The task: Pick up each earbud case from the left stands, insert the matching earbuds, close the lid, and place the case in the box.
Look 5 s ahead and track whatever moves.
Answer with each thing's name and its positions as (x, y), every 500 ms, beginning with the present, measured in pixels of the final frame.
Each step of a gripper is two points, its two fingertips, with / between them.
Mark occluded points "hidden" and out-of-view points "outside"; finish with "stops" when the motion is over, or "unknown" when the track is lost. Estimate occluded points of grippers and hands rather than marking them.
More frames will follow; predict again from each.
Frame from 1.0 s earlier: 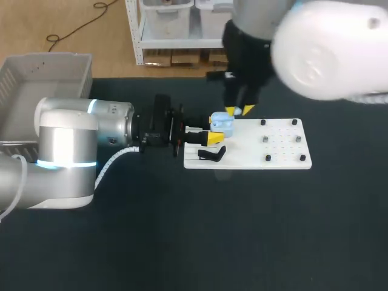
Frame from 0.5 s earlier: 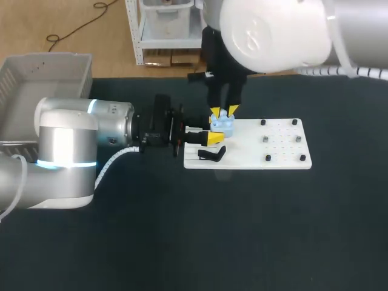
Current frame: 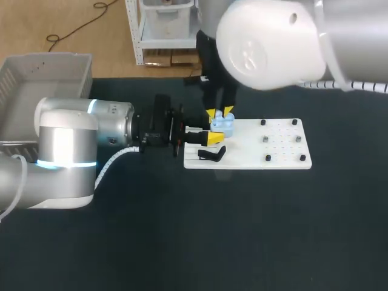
light blue earbud: (218, 116) (221, 119) (221, 120) (220, 120) (219, 121) (218, 122) (218, 124) (218, 124) (218, 124) (218, 124) hidden
robot's right gripper: (215, 116)/(222, 115) (218, 120)/(225, 118) (216, 120)/(223, 119) (216, 121)/(223, 119) (215, 121)/(222, 120) (215, 122)/(222, 120) (211, 123)/(222, 121) (205, 104)/(244, 101) (222, 98)/(261, 105) (226, 110)/(264, 116) (228, 115)/(267, 122)

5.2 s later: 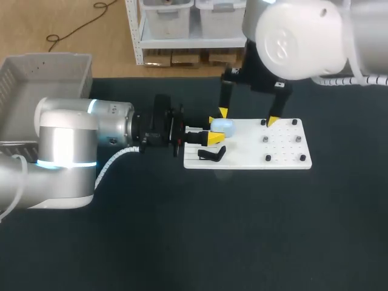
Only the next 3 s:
light blue earbud case: (222, 128) (218, 123) (206, 105) (159, 76) (90, 67) (33, 79) (16, 84)
robot's left gripper: (224, 127)/(223, 135) (224, 127)/(223, 135) (207, 105)/(207, 113) (160, 75)/(161, 83) (90, 60)/(94, 67) (23, 82)/(30, 87) (17, 84)/(23, 88)
robot's right gripper: (228, 118)/(267, 125) (238, 93)/(277, 101) (263, 102)/(302, 112) stops

